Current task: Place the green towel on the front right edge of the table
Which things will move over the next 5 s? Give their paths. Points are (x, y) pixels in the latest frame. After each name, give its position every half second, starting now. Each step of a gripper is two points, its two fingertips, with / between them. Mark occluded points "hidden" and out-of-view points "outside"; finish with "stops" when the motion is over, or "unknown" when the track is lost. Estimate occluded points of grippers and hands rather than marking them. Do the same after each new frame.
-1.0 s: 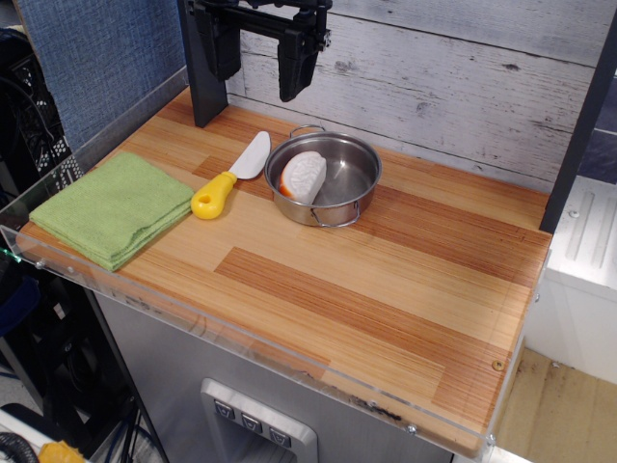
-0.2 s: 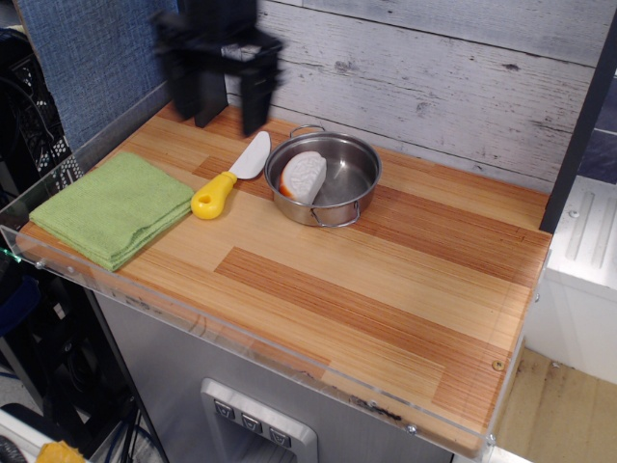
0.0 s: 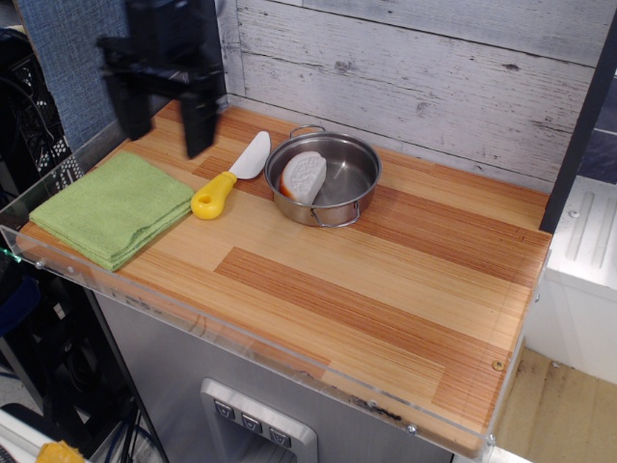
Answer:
green towel: (113, 208) (113, 208) (113, 208) (114, 208) (115, 208) (180, 259) (246, 308) (269, 319) (293, 331) (322, 317) (333, 314)
toy knife with yellow handle: (230, 177) (230, 177) (230, 177) (232, 178) (232, 178) (239, 179) hidden hidden (250, 180) stops
black robot gripper: (137, 138)/(194, 156) (65, 180)/(114, 200) (61, 206)/(112, 229) (65, 211)/(110, 233) (68, 211)/(110, 236) (122, 266)/(175, 293) (183, 325)/(244, 362) (209, 322)/(272, 362) (235, 319)/(300, 363) (256, 240)/(321, 281) (250, 197)/(316, 236)

